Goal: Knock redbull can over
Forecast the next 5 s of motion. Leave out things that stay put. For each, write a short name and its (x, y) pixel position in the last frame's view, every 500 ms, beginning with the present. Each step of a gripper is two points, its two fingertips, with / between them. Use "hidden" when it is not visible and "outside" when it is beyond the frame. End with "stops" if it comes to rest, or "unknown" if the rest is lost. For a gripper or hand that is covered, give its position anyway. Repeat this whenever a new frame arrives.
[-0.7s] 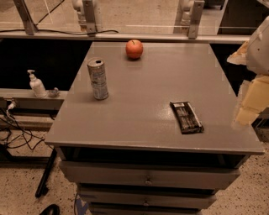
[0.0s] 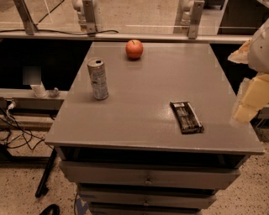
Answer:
silver and blue Red Bull can: (98, 79) (98, 79) (98, 79) (98, 79) (98, 79) (98, 79) (98, 79) (98, 79) (98, 77) (99, 74) (108, 64)
robot gripper: (235, 123)/(229, 58) (200, 113)/(202, 56) (166, 102)/(175, 54) (133, 95)/(148, 53) (122, 97)/(137, 56) (117, 100)/(133, 61) (107, 102)/(121, 64) (95, 98)/(109, 65) (90, 89)/(100, 67) (91, 81)/(98, 67) (101, 73)/(107, 59)

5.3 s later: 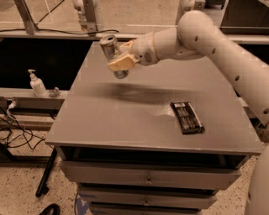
silver and blue Red Bull can: (114, 57) (125, 57) (136, 69) (145, 80) (149, 84) (144, 85) (139, 87) (137, 89) (136, 89) (135, 96) (135, 94)
robot gripper: (109, 66)/(114, 52) (121, 67)/(124, 53) (134, 80)/(135, 64) (145, 91)/(145, 75) (150, 96)/(148, 79) (144, 97)/(144, 80) (137, 98)/(138, 82) (136, 103)/(137, 80) (139, 110)/(137, 72) (142, 106)/(141, 67) (149, 92)/(153, 50)

